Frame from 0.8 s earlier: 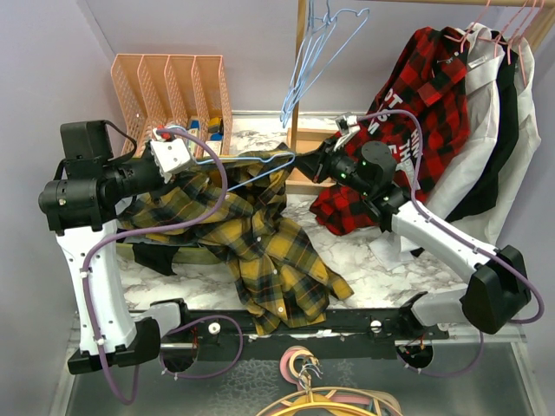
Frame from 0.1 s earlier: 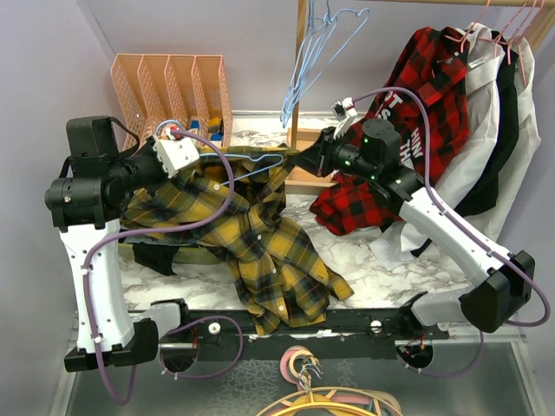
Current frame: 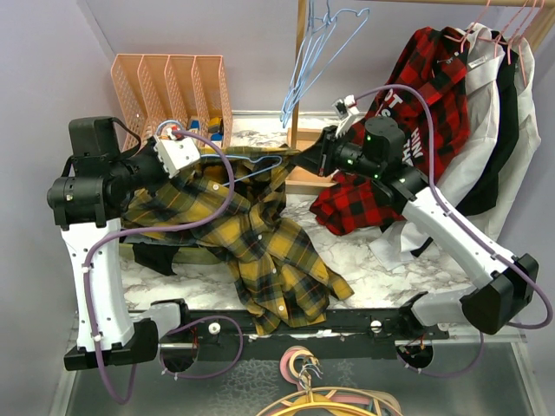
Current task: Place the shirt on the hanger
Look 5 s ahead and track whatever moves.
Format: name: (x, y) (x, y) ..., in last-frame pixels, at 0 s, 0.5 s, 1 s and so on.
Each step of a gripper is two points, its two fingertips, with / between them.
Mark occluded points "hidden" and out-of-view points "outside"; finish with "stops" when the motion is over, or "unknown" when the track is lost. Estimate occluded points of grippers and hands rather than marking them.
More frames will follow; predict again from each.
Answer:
yellow plaid shirt: (248, 232) (247, 224) (245, 218) (248, 223) (254, 234) (258, 244) (258, 244) (258, 244) (259, 244) (259, 244) (263, 242)
light blue wire hanger: (206, 168) (202, 158) (196, 143) (203, 155) (214, 180) (222, 204) (222, 204) (222, 204) (222, 203) (222, 204) (236, 195)
robot's left gripper: (178, 163)/(179, 165) (174, 156)/(175, 158) (180, 146)/(181, 147) (191, 154)/(193, 155) (202, 179)/(203, 180) (214, 199)/(214, 201) (214, 200)/(215, 202) (214, 200)/(215, 202) (213, 198)/(214, 200) (214, 200)/(215, 201) (206, 185)/(215, 221)
robot's right gripper: (294, 157)/(295, 156) (291, 147)/(292, 147) (230, 179)/(231, 178) (210, 195)/(216, 186) (281, 265)/(265, 216) (276, 190)/(273, 154) (270, 207)/(263, 180) (248, 211)/(246, 201) (244, 206)/(244, 204) (237, 209)/(236, 206) (254, 214)/(254, 212)

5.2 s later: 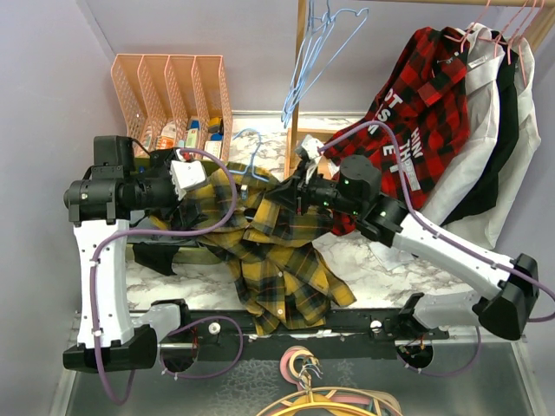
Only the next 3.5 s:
yellow plaid shirt: (266, 241) (282, 237) (302, 227) (336, 191) (360, 154) (364, 136) (364, 132) (362, 140)
light blue wire hanger: (245, 189) (297, 193) (348, 174) (409, 122) (427, 68) (428, 48) (424, 39) (419, 50)
robot's left gripper: (197, 180)/(209, 216) (168, 143)/(197, 177) (144, 138)/(181, 165) (142, 145)/(179, 165) (135, 157)/(171, 168) (93, 150)/(135, 144) (83, 149)/(125, 140) (85, 150)/(127, 141)
robot's right gripper: (267, 192)/(268, 190) (321, 203)/(322, 201) (370, 185)/(372, 185) (415, 134)/(417, 134) (421, 85)/(424, 85) (434, 61)/(437, 62) (425, 53)/(428, 53) (422, 67)/(424, 67)

